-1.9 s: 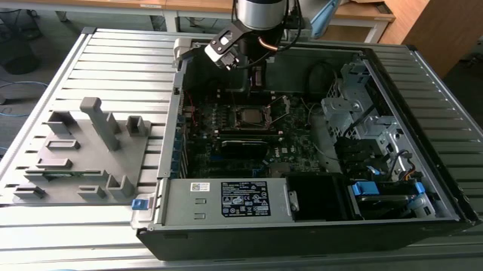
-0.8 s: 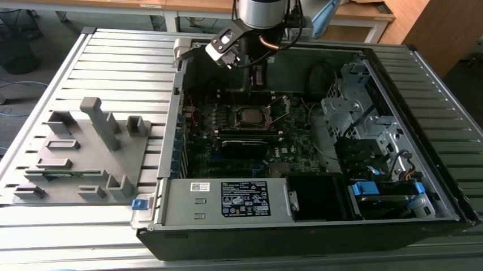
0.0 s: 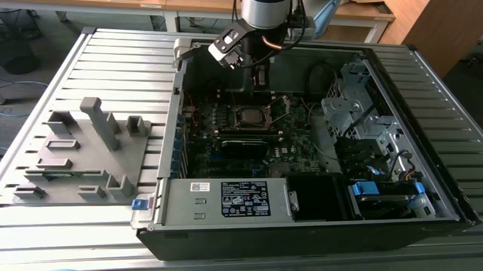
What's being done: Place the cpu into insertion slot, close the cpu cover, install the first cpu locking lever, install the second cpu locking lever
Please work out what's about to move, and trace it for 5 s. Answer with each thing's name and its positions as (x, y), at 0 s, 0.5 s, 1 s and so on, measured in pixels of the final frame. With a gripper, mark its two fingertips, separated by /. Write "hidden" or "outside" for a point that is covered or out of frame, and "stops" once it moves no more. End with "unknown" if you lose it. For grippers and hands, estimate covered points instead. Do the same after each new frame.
gripper: (258, 97)/(258, 97) (259, 97)/(259, 97) (259, 97)/(259, 97) (261, 97)/(261, 97) (263, 97)/(263, 97) (265, 97)/(265, 97) (267, 97)/(267, 97) (271, 97)/(271, 97) stops

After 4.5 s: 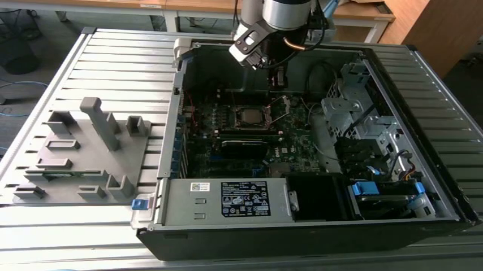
gripper: (273, 97)/(273, 97) (275, 97)/(275, 97) (275, 97)/(275, 97) (276, 97)/(276, 97) (277, 97)/(277, 97) (279, 97)/(279, 97) (282, 97)/(282, 97) (285, 97)/(285, 97) (288, 98)/(288, 97) (291, 98)/(291, 98) (294, 98)/(294, 98)

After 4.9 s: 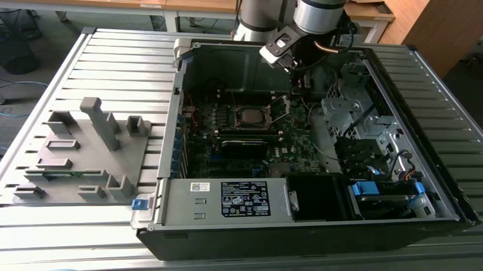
metal CPU socket cover: (278, 109) (278, 109) (278, 109) (278, 109) (278, 109) (278, 109) (278, 109) (278, 109) (277, 109) (274, 109) (265, 112)

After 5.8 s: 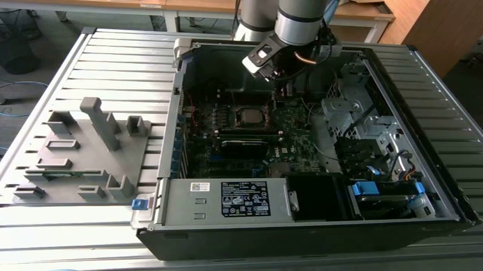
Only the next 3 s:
gripper: (281, 106)/(281, 105) (276, 106)/(276, 106) (272, 106)/(272, 106) stops

